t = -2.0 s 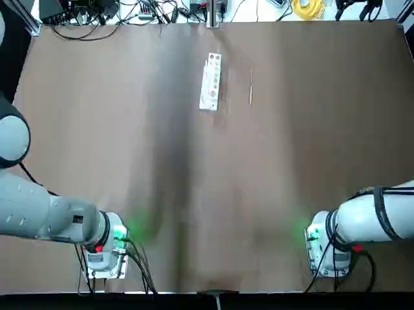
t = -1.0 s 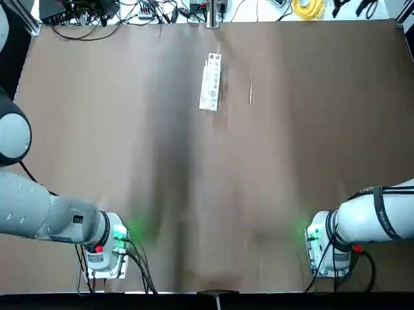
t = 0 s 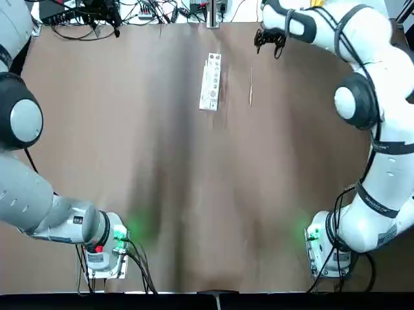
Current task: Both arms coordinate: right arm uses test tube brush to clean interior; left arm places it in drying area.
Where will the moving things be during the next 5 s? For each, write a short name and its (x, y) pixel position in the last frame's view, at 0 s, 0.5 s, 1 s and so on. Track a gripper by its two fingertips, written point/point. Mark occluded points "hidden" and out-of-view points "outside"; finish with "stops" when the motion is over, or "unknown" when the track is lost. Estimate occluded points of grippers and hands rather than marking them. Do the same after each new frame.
thin test tube brush: (251, 87) (251, 87) (251, 87) (251, 87) (251, 87) (252, 86) (257, 82) (256, 77) (250, 65) (251, 54) (251, 46)
left gripper: (98, 37)/(118, 37) (103, 39)/(122, 40) (104, 40)/(124, 41) (105, 41)/(124, 42) (105, 41)/(124, 41) (105, 40)/(124, 41) (105, 37)/(124, 39) (107, 34)/(126, 35) (107, 32)/(124, 32) (92, 17)/(112, 17) (92, 16)/(113, 16)
right gripper: (257, 54)/(276, 56) (249, 71)/(265, 73) (246, 81)/(259, 82) (246, 84)/(255, 84) (250, 83)/(253, 83) (250, 82)/(252, 82) (254, 78)/(256, 78) (252, 73)/(254, 74) (245, 61)/(247, 63) (246, 51)/(248, 52) (248, 43)/(250, 46)

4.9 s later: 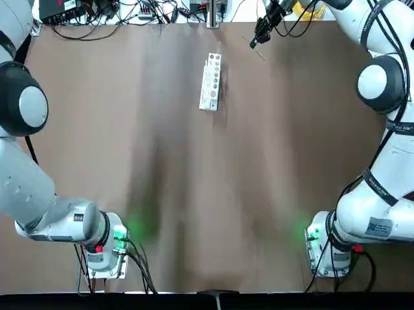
thin test tube brush: (254, 48) (242, 41) (224, 34) (218, 33) (218, 33) (219, 34) (219, 35) (219, 36) (219, 37) (219, 40) (219, 43)
right gripper: (251, 46)/(253, 48) (239, 37)/(241, 39) (223, 23)/(223, 26) (218, 17)/(218, 20) (217, 16)/(217, 19) (219, 17)/(219, 20) (219, 17)/(219, 20) (219, 18)/(219, 21) (220, 20)/(220, 23) (220, 23)/(220, 26) (219, 27)/(219, 30)

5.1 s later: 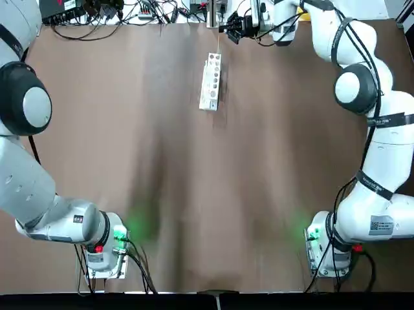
thin test tube brush: (219, 44) (217, 50) (219, 48) (219, 41) (219, 35) (225, 29) (240, 40) (250, 52) (259, 63) (257, 69) (256, 75)
left gripper: (94, 16)/(113, 17) (111, 16)/(127, 19) (118, 16)/(134, 20) (124, 17)/(139, 22) (135, 16)/(148, 22) (150, 14)/(153, 25) (160, 17)/(159, 34) (178, 25)/(180, 42) (200, 30)/(201, 48) (208, 38)/(209, 55) (216, 45)/(217, 62)
right gripper: (219, 28)/(219, 31) (217, 34)/(217, 37) (218, 31)/(218, 35) (219, 25)/(219, 28) (219, 19)/(219, 22) (225, 18)/(225, 21) (237, 32)/(238, 35) (246, 43)/(248, 45) (254, 53)/(256, 56) (254, 61)/(256, 63) (254, 68)/(256, 69)

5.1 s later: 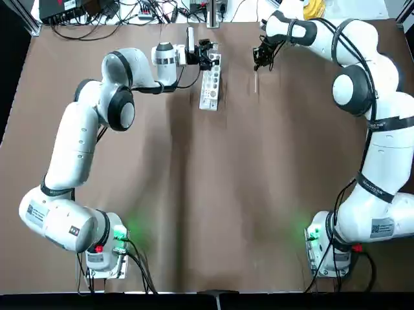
clear glass test tube: (217, 55) (217, 55) (217, 55) (217, 56) (217, 54) (218, 49) (218, 45) (218, 42) (217, 40) (214, 38) (211, 37)
left gripper: (217, 46)/(219, 63) (219, 50)/(220, 63) (221, 52)/(223, 63) (220, 54)/(221, 60) (219, 52)/(221, 55) (220, 45)/(221, 48) (220, 37)/(221, 40) (220, 33)/(221, 36) (220, 32)/(221, 35) (216, 33)/(217, 35) (214, 34)/(214, 36)
right gripper: (254, 69)/(256, 70) (254, 69)/(260, 71) (255, 60)/(270, 66) (280, 33)/(298, 36) (299, 18)/(320, 18) (310, 18)/(333, 18) (322, 18)/(346, 18) (330, 17)/(354, 17) (336, 14)/(360, 15) stops

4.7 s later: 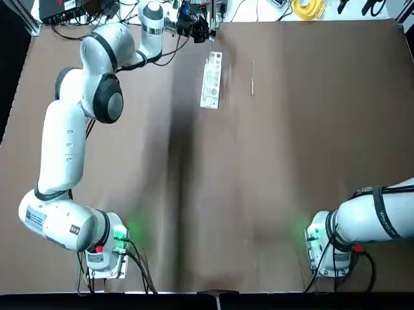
clear glass test tube: (213, 37) (211, 37) (208, 36) (207, 37) (206, 39) (206, 43) (207, 44) (207, 42) (207, 43) (207, 46) (206, 46)
left gripper: (215, 33)/(215, 35) (213, 34)/(213, 37) (211, 35)/(211, 39) (210, 38)/(209, 42) (208, 42)/(208, 47) (208, 46)/(208, 51) (209, 48)/(209, 52) (209, 46)/(209, 50) (209, 45)/(209, 50) (209, 48)/(209, 52) (208, 49)/(209, 54)

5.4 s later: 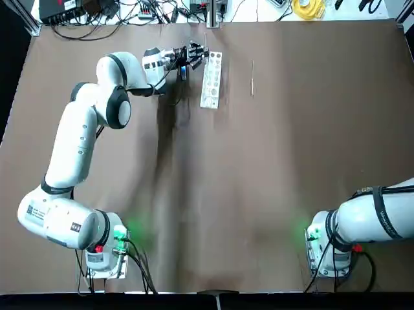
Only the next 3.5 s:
left gripper: (208, 50)/(209, 54) (207, 43)/(208, 58) (200, 29)/(203, 49) (189, 19)/(185, 37) (169, 11)/(162, 28) (132, 4)/(138, 15) (99, 6)/(118, 14) (74, 19)/(98, 27)

